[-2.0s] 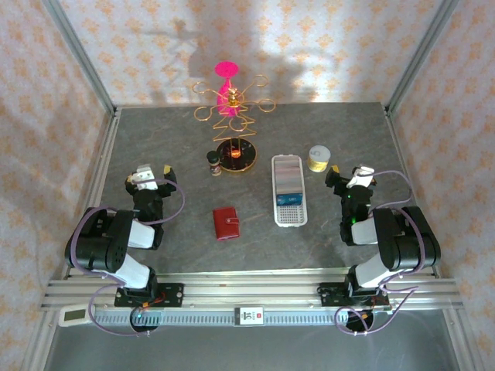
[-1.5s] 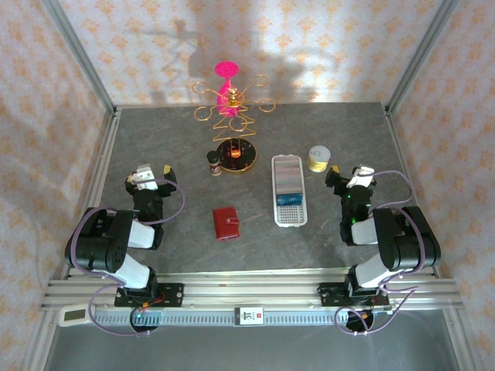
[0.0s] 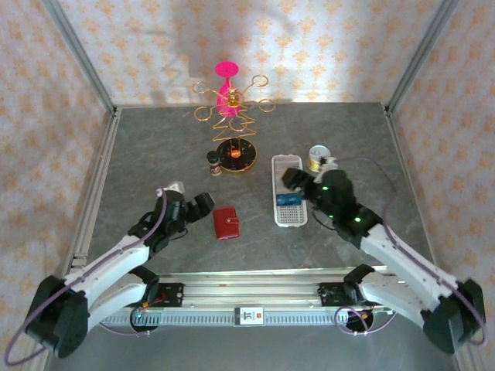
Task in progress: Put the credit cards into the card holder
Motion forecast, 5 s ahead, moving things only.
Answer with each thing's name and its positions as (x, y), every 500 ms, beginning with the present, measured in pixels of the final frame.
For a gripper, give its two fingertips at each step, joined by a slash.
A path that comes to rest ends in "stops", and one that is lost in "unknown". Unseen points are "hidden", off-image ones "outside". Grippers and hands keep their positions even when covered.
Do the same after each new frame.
red card holder: (227, 223) (227, 224) (227, 224) (228, 224) (229, 225) (230, 225) (232, 217) (233, 206) (232, 201) stops
robot's left gripper: (189, 208)/(208, 198) (200, 220)/(213, 214) (200, 224)/(211, 218) (210, 225)/(218, 220) (215, 227)/(223, 223) (222, 226)/(226, 223) (226, 217)/(227, 217) (226, 202)/(227, 202) stops
robot's right gripper: (287, 171)/(301, 179) (240, 205)/(242, 205) (230, 208)/(231, 208) (232, 209)/(232, 209) (233, 210)/(233, 210) (236, 211)/(236, 211) (240, 208)/(248, 210) (254, 185)/(267, 186) (234, 203)/(244, 202) (233, 204)/(244, 203) (249, 197)/(252, 197)

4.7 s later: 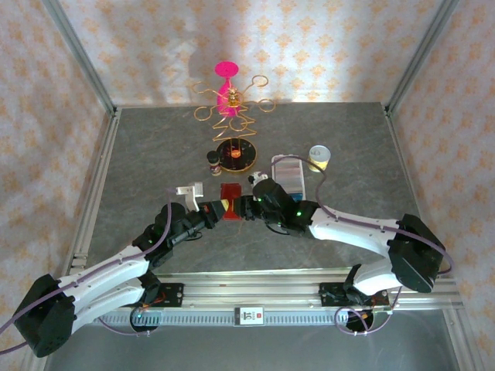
red card holder: (231, 201) (234, 202) (232, 207) (238, 224) (230, 223) (230, 223) (231, 224) (233, 224) (233, 225) stops
robot's left gripper: (227, 202)/(227, 202) (227, 202)/(227, 202) (226, 208)/(226, 208) (220, 221)/(228, 218) (215, 215)/(229, 211) (217, 214)/(224, 212) (216, 217)/(225, 214) (216, 218)/(218, 217) (216, 219)/(217, 219) stops
robot's right gripper: (236, 202)/(244, 202) (250, 198)/(256, 198) (249, 200)/(249, 200) (252, 215)/(253, 215) (247, 212)/(247, 212) (249, 212)/(249, 212) (250, 212)/(250, 212) (256, 214)/(261, 215) (247, 221)/(256, 221) (240, 230)/(248, 231) (239, 232)/(247, 233)

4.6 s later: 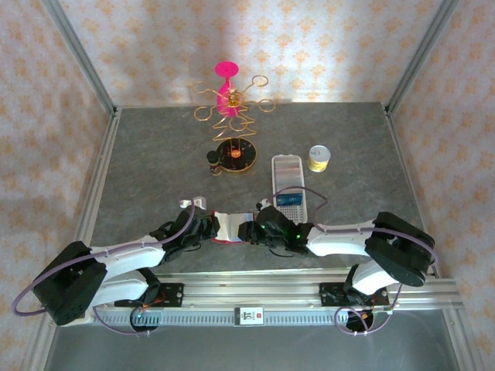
robot's left gripper: (217, 221)/(217, 221) (218, 223)/(218, 223) (210, 225)/(216, 223) (195, 217)/(197, 216) (206, 208)/(207, 208) (217, 211)/(217, 211) (218, 215)/(218, 215) (217, 217)/(217, 217) (223, 220)/(223, 220) (221, 230)/(221, 230) (218, 230)/(218, 230)
robot's right gripper: (240, 231)/(248, 232) (236, 230)/(244, 231) (225, 226)/(231, 228) (215, 226)/(221, 228) (219, 233)/(219, 233) (215, 234)/(218, 234) (212, 234)/(218, 234) (220, 224)/(229, 224) (244, 201)/(253, 197) (264, 207)/(276, 188) (288, 196)/(295, 169)

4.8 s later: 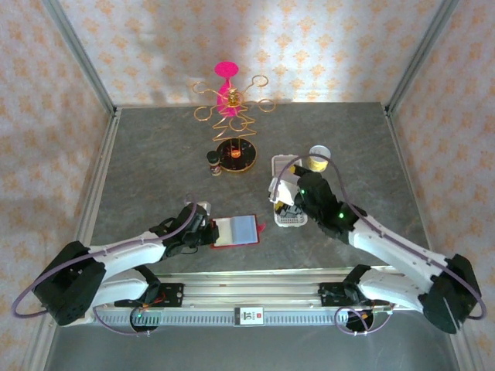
robot's right gripper: (279, 199)/(291, 172) (289, 197)/(291, 174) (286, 201)/(285, 180) (286, 195)/(285, 183) (287, 192)/(286, 185) (287, 193)/(286, 183) (287, 198)/(286, 181) (286, 206)/(286, 179) (281, 206)/(282, 178) (281, 210)/(282, 183) (282, 205)/(283, 182)

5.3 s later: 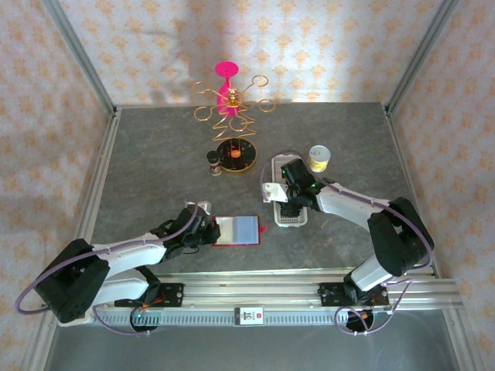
robot's right gripper: (284, 207)/(285, 180) (285, 207)/(286, 180) (286, 203)/(287, 182) (287, 206)/(288, 180) (286, 206)/(286, 179) (286, 201)/(286, 180) (287, 198)/(287, 183) (287, 195)/(287, 184) (288, 193)/(287, 185) stops

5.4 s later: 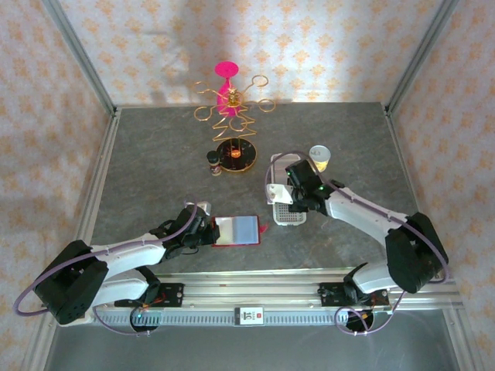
robot's right gripper: (289, 195)/(289, 195) (275, 190)/(275, 189) (244, 215)/(244, 215) (246, 222)/(246, 222) (244, 221)/(244, 222) (245, 224)/(246, 224) (247, 224)/(247, 224) (244, 226)/(244, 226) stops

